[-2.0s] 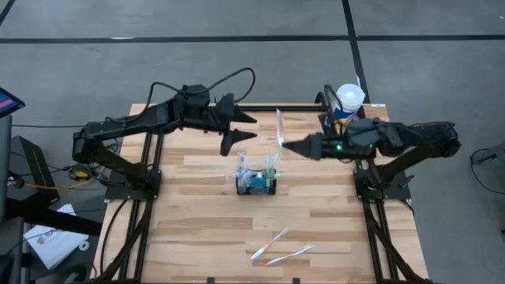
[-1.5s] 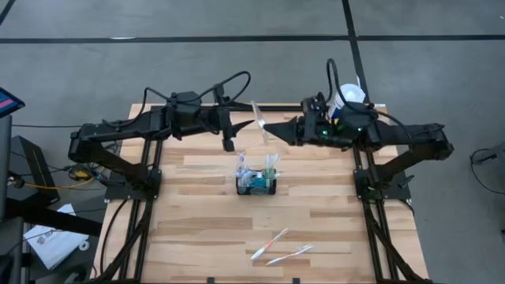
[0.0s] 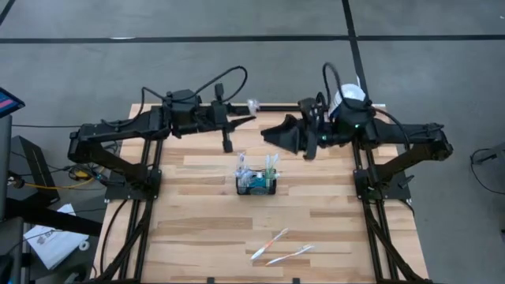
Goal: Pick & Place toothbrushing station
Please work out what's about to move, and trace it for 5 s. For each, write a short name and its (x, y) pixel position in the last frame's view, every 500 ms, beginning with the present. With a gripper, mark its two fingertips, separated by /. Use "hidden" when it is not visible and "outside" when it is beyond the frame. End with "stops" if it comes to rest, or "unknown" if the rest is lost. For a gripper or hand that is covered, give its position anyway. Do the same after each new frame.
wrapped orange and white toothbrush: (252, 107) (245, 107) (253, 118) (254, 123) (254, 121) (255, 119) (255, 117) (262, 113) (276, 114) (275, 144) (280, 158)
robot's left gripper: (254, 113)/(255, 114) (250, 123)/(250, 123) (255, 140)/(255, 141) (258, 140)/(258, 140) (256, 129)/(256, 129) (257, 136)/(257, 136) (257, 137)/(257, 138) (258, 131)/(257, 134) (246, 93)/(246, 103) (242, 90)/(242, 97) (245, 95)/(244, 102)
robot's right gripper: (264, 138)/(261, 134) (261, 126)/(264, 115) (263, 117)/(264, 109) (251, 120)/(252, 113) (258, 119)/(258, 111) (251, 119)/(250, 112) (249, 118)/(248, 113) (251, 114)/(251, 113) (272, 119)/(272, 119) (266, 150)/(266, 150) (276, 160)/(277, 159)

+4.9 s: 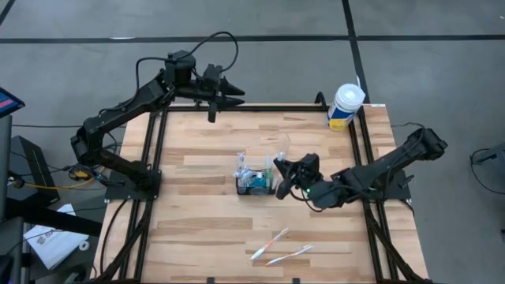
wrapped orange and white toothbrush: (280, 158) (281, 158) (276, 157) (273, 159) (273, 164) (273, 164) (270, 156) (267, 162) (265, 168) stops
robot's left gripper: (244, 94)/(244, 102) (245, 95)/(244, 102) (245, 95)/(244, 102) (245, 95)/(244, 103) (245, 97)/(244, 104) (246, 107)/(246, 114) stops
robot's right gripper: (275, 159)/(275, 159) (277, 158)/(277, 158) (276, 156)/(276, 156) (267, 155)/(267, 155) (268, 165)/(268, 165) (272, 167)/(272, 167) (267, 155)/(267, 154) (260, 167)/(260, 167) (259, 170)/(259, 170) (260, 172)/(260, 172) (259, 176)/(260, 176)

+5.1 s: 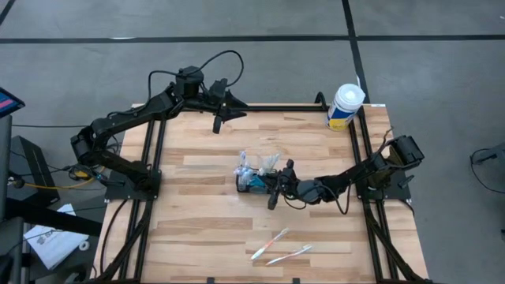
robot's left gripper: (247, 107)/(247, 115) (247, 107)/(247, 114) (247, 107)/(247, 114) (249, 107)/(248, 114) (252, 113)/(250, 118) (241, 142)/(236, 148) (254, 179)/(252, 185) (267, 188)/(266, 195) (266, 223)/(268, 228) (266, 235)/(269, 241) (268, 231)/(270, 237)
robot's right gripper: (259, 176)/(259, 176) (258, 177)/(263, 171) (256, 171)/(261, 162) (272, 142)/(277, 133) (283, 129)/(288, 119) (282, 193)/(285, 184) (286, 241)/(294, 234) (310, 271)/(316, 261) (310, 264)/(315, 253) (308, 259)/(312, 248) (305, 259)/(309, 248)

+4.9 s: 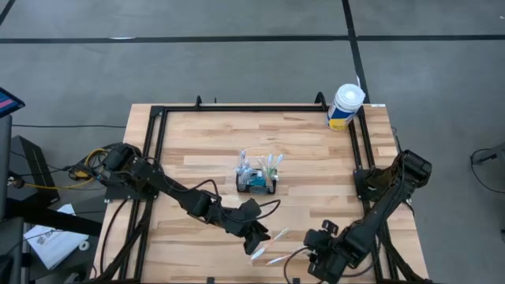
wrapped orange and white toothbrush: (290, 255) (290, 255) (290, 256) (290, 256) (290, 258) (293, 251) (286, 247) (279, 220) (276, 191) (274, 179) (272, 174)
wrapped orange and white toothbrush: (269, 245) (269, 245) (269, 245) (269, 245) (269, 245) (269, 239) (267, 235) stops
robot's left gripper: (268, 231)/(270, 237) (268, 230)/(270, 237) (269, 228)/(271, 235) (270, 223)/(273, 229) (272, 218)/(274, 224) (268, 217)/(271, 223) (276, 213)/(278, 219) (272, 153)/(274, 159) (256, 134)/(257, 140) (257, 151)/(258, 160) (254, 158)/(254, 170)
robot's right gripper: (309, 255)/(313, 244) (305, 258)/(308, 248) (319, 261)/(317, 250) (314, 256)/(311, 246) (308, 258)/(306, 249) (301, 259)/(301, 258) (306, 280)/(306, 280) (290, 227)/(290, 227) (286, 202)/(286, 202) (283, 184)/(283, 184) (280, 180)/(280, 180)

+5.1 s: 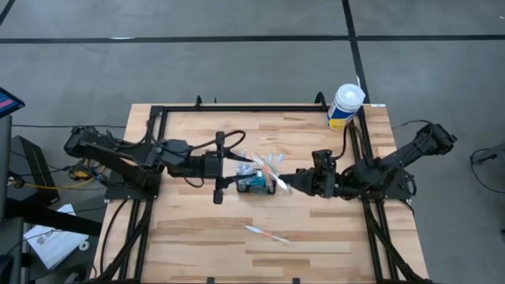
wrapped orange and white toothbrush: (271, 174) (268, 166) (265, 154) (262, 143) (260, 137) (264, 151) (265, 149) (266, 148) (271, 152) (273, 152) (273, 156)
robot's left gripper: (253, 160)/(253, 173) (255, 148)/(255, 161) (259, 153)/(259, 157) (261, 153)/(261, 154) (258, 154)/(258, 154) (258, 170)/(258, 171) (259, 175)/(259, 175) (260, 170)/(260, 170) (263, 176)/(262, 176) (264, 174)/(264, 175) (260, 158)/(257, 162)
robot's right gripper: (279, 178)/(279, 178) (275, 170)/(275, 170) (272, 167)/(272, 167) (275, 166)/(273, 166) (273, 163)/(270, 154) (271, 144)/(271, 137) (272, 149)/(271, 140) (275, 153)/(272, 142) (274, 146)/(271, 136) (272, 144)/(272, 143) (273, 142)/(273, 142)

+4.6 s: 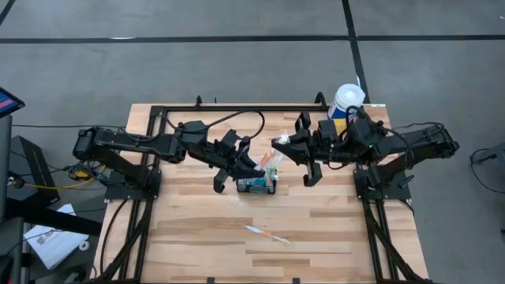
wrapped orange and white toothbrush: (264, 170) (264, 170) (264, 170) (264, 170) (264, 170) (264, 170) (263, 172) (261, 174) (259, 177) stops
wrapped orange and white toothbrush: (273, 152) (273, 158) (274, 162) (277, 163) (279, 163) (278, 163) (273, 166) (268, 172) (263, 178) stops
robot's left gripper: (264, 173)/(264, 174) (258, 154)/(255, 159) (228, 110)/(225, 117) (230, 122)/(227, 129) stops
robot's right gripper: (272, 144)/(272, 143) (273, 141)/(273, 141) (269, 163)/(269, 162) (261, 160)/(262, 159) (279, 161)/(279, 161) (274, 160)/(274, 160) (274, 159)/(274, 158) (265, 168)/(265, 168) (258, 175)/(258, 174) (257, 178)/(258, 177) (246, 188)/(254, 178)

